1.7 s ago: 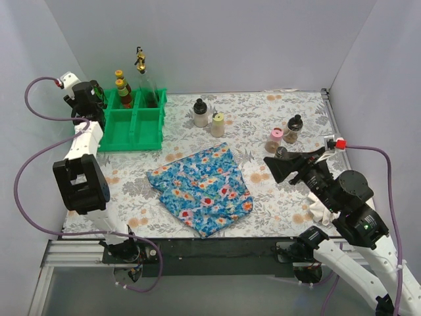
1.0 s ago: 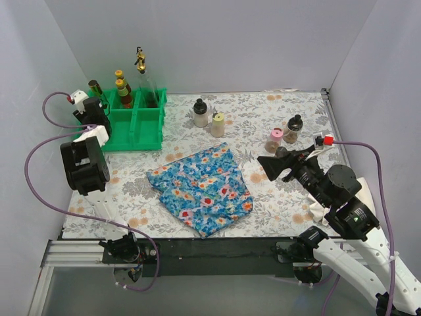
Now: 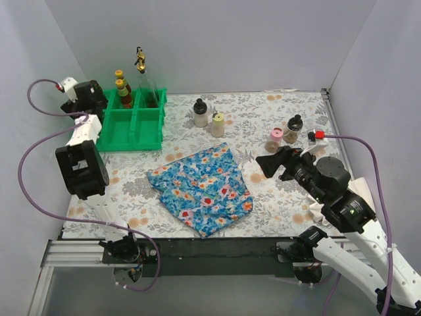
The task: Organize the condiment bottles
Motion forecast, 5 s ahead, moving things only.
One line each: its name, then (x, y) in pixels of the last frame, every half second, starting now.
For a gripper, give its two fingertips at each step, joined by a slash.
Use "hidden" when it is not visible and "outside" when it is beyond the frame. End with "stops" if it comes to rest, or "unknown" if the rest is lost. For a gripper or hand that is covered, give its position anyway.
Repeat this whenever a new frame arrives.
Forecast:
small black-capped spice jar: hidden hidden hidden hidden (279, 157) (279, 157) (267, 154) (214, 142) (160, 131) (128, 124) hidden
robot's left gripper: (82, 114)/(97, 100) (126, 123)/(143, 113) (192, 152)/(206, 155) (242, 147)/(257, 155) (267, 148)/(282, 159) (276, 147)/(289, 158) (282, 149)/(288, 154) (262, 154)/(269, 159) (180, 114)/(188, 113) (90, 118)/(96, 112) (80, 127)/(85, 121)
robot's right gripper: (258, 157)/(277, 156) (268, 163)/(291, 168) (284, 156)/(308, 162) (298, 132)/(322, 138) (310, 130)/(334, 136) (309, 132)/(332, 137) (306, 133)/(330, 138) (303, 136)/(326, 140) (295, 141)/(319, 143) (289, 145)/(313, 143) (287, 143)/(310, 142)

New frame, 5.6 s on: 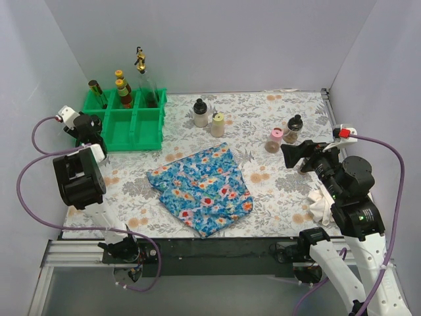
robot's left gripper: (82, 129)/(88, 123) (82, 126)/(87, 121) (79, 122)/(84, 116) (79, 118)/(84, 113) (76, 121)/(88, 109) (74, 112)/(84, 94) (161, 130)/(177, 122) (182, 166)/(196, 168) (180, 162)/(194, 167) (177, 160)/(192, 165) (175, 159)/(191, 164)
robot's right gripper: (283, 144)/(306, 143) (281, 142)/(304, 141) (280, 142)/(302, 141) (277, 141)/(297, 141) (275, 142)/(295, 141) (272, 145)/(292, 149) (286, 151)/(307, 161) (306, 153)/(324, 162) (304, 147)/(322, 156) (302, 152)/(319, 159) (304, 155)/(316, 160)

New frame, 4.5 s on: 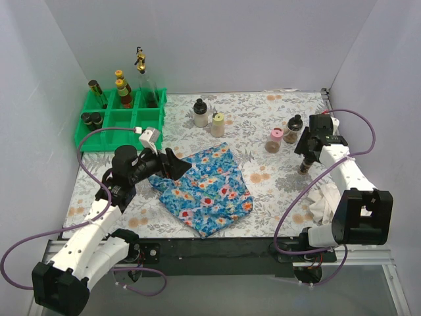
small black-capped spice jar: (306, 164) (306, 164) (270, 165) (256, 179) stops
robot's left gripper: (177, 160)/(192, 165) (175, 159)/(191, 164) (174, 159)/(190, 164) (171, 157)/(188, 162) (170, 157)/(187, 161) (169, 156)/(187, 161) (169, 156)/(187, 161) (168, 156)/(186, 160) (169, 156)/(187, 160) (212, 160)/(229, 168) (244, 166)/(260, 179)
robot's right gripper: (302, 152)/(319, 159) (304, 155)/(316, 160) (269, 160)/(280, 161) (253, 174)/(264, 174) (250, 175)/(270, 174) (261, 162)/(264, 162) (261, 175)/(264, 174) (261, 174)/(263, 174) (260, 173)/(263, 173) (258, 138)/(279, 137) (274, 140)/(299, 137)

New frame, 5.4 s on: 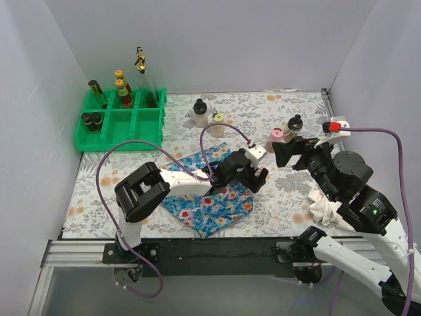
small black-capped spice jar: (256, 180) hidden hidden hidden hidden hidden hidden hidden (91, 136) stops
robot's left gripper: (253, 170)/(266, 182) (257, 172)/(263, 178) (228, 127)/(236, 130) (94, 109)/(102, 104) (83, 122)/(89, 116) (83, 130)/(89, 124) (86, 133)/(92, 128) (83, 139)/(96, 126) (70, 120)/(85, 103) (143, 143)/(162, 135) (176, 153)/(194, 156)
robot's right gripper: (274, 142)/(299, 140) (274, 145)/(299, 143) (265, 151)/(289, 149) (263, 151)/(286, 149) (258, 151)/(281, 148) (260, 151)/(282, 148) (258, 153)/(281, 150) (261, 155)/(283, 152) (257, 162)/(279, 160) (255, 163)/(279, 161) (279, 129)/(301, 134)

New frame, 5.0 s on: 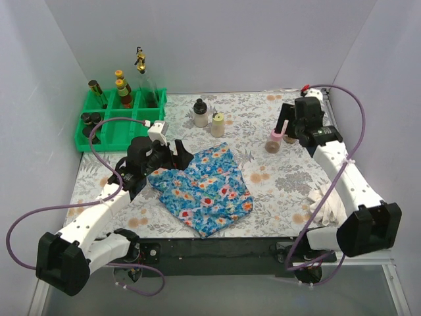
black-lidded bottle of brown seasoning: (293, 130) (293, 130) (293, 131) (293, 142) (290, 171) (273, 176) (262, 179) (262, 179) (262, 179) hidden hidden
robot's left gripper: (176, 153)/(194, 156) (174, 150)/(192, 154) (172, 148)/(191, 152) (171, 147)/(190, 151) (169, 148)/(189, 152) (176, 150)/(194, 154) (223, 158)/(243, 168) (247, 167)/(266, 179) (257, 172)/(272, 182) (256, 170)/(268, 178) (180, 118)/(195, 117)
robot's right gripper: (281, 125)/(303, 131) (290, 116)/(312, 121) (287, 117)/(306, 121) (293, 132)/(308, 136) (278, 164)/(294, 166) (253, 172)/(275, 171) (266, 140)/(291, 141) (293, 134)/(318, 134) (302, 137)/(327, 137) (300, 144)/(325, 143) (288, 149)/(311, 148)

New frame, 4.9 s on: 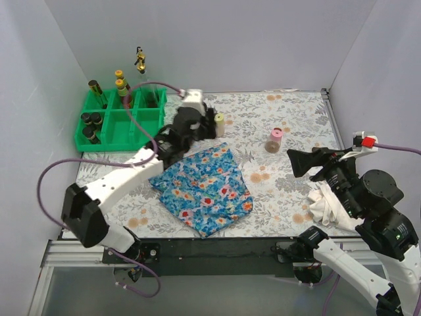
robot's left gripper: (201, 124)/(216, 125) (110, 121)/(123, 113) (115, 123)/(127, 116) (116, 117)/(128, 111) (116, 122)/(129, 116) (112, 117)/(129, 106) (155, 111)/(175, 106) (181, 115)/(200, 114) (193, 104)/(211, 105) (192, 107)/(209, 109) (197, 106)/(208, 108)
robot's right gripper: (289, 149)/(312, 148) (280, 149)/(302, 147) (274, 151)/(296, 148) (269, 151)/(292, 149) (268, 151)/(291, 148) (264, 157)/(286, 156) (269, 164)/(291, 163) (269, 165)/(291, 164) (268, 162)/(289, 160) stops

